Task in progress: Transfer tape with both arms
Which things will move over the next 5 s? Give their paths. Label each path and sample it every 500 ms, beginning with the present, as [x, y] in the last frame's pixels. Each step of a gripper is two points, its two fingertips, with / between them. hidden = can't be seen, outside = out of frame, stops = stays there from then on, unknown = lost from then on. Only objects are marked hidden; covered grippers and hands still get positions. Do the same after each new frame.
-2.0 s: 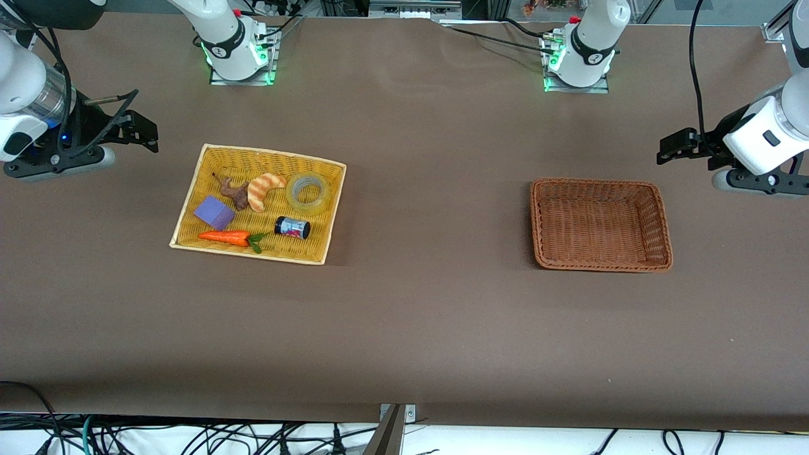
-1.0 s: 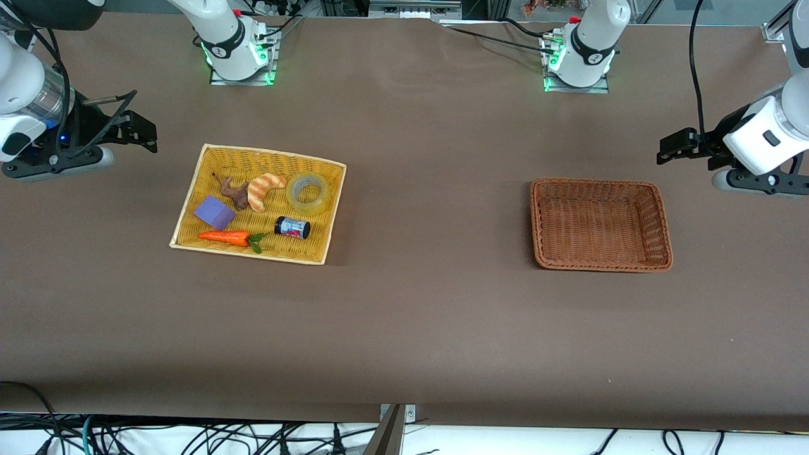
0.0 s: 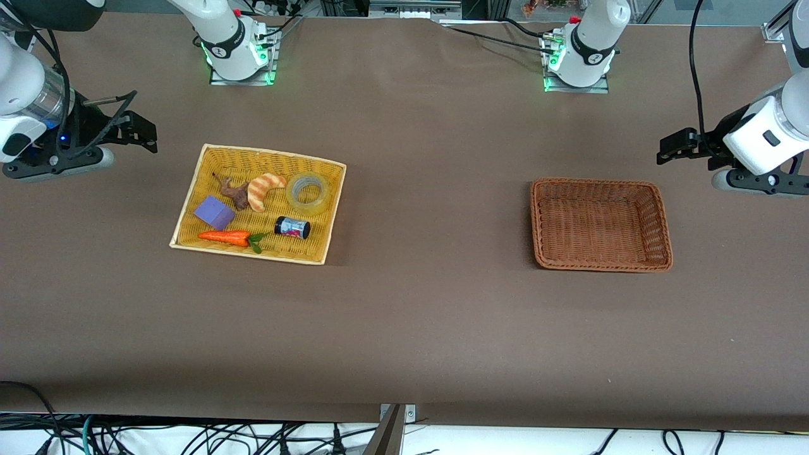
yellowish tape roll: [307, 191] [307, 191] [307, 191] [307, 191] [307, 191] [307, 191] [307, 191] [312, 194] [330, 195] [405, 191] [450, 199]
robot's left gripper: [659, 159]/[706, 165] [659, 159]/[706, 165] [660, 159]/[707, 165] [663, 165]/[709, 170] [648, 181]/[693, 186] [620, 224]/[660, 228] [590, 236]/[628, 239] [582, 238]/[620, 240] stops
robot's right gripper: [104, 158]/[153, 149] [105, 159]/[154, 150] [110, 160]/[158, 150] [182, 185]/[222, 179] [257, 186]/[292, 186] [276, 186]/[307, 186] [289, 189]/[301, 190] [291, 192]/[298, 192] [288, 192]/[296, 192] [377, 184]/[386, 185] [432, 193]/[439, 194]

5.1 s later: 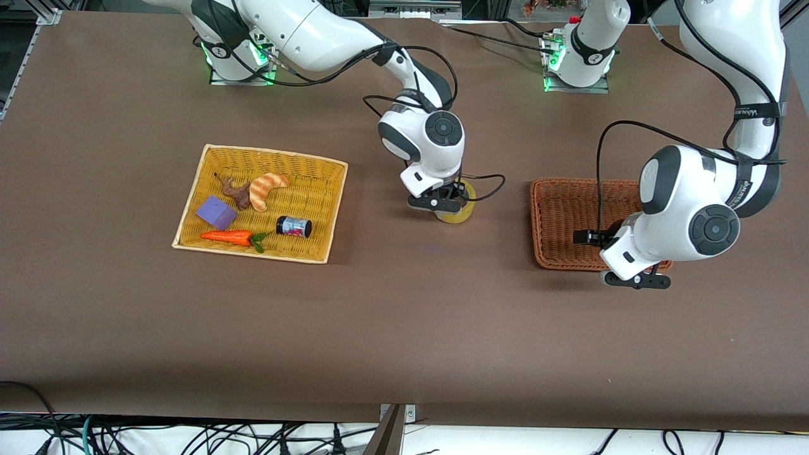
yellowish tape roll: [455, 202] [449, 207] [449, 207] [449, 207] [449, 207] [450, 208] [456, 211] [474, 214] [518, 220] [562, 226] [595, 231]
robot's left gripper: [577, 239]/[614, 242] [546, 235]/[582, 237] [516, 219]/[550, 218] [464, 201]/[496, 199] [446, 199]/[477, 196] [449, 202]/[481, 201] [461, 207]/[471, 206] [485, 209]/[493, 209] [607, 224]/[615, 227] [617, 232]/[625, 236] [604, 238]/[611, 241]
robot's right gripper: [432, 196]/[439, 197] [418, 200]/[442, 205] [344, 215]/[383, 218] [214, 183]/[258, 180] [137, 171]/[184, 169] [123, 173]/[173, 171] [121, 174]/[170, 172] [125, 172]/[173, 170] [128, 172]/[175, 170] stops

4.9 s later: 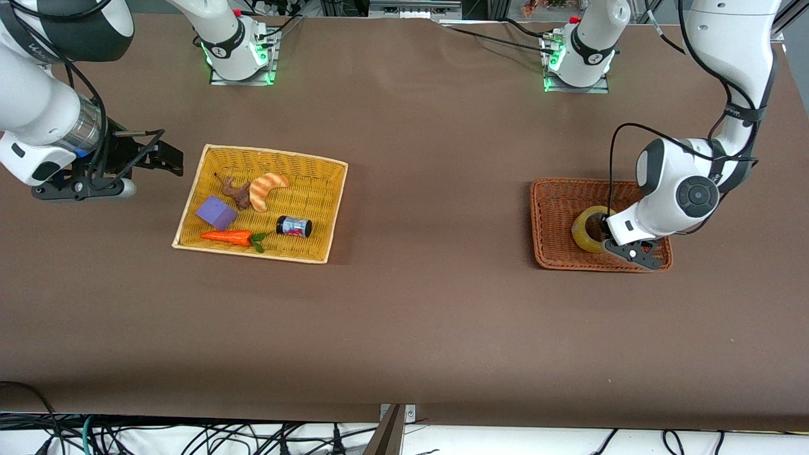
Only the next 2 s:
robot's left gripper: [607, 237]/[614, 240] [603, 239]/[611, 242] [607, 232]/[635, 243] [628, 216]/[671, 220] [681, 165]/[732, 166]

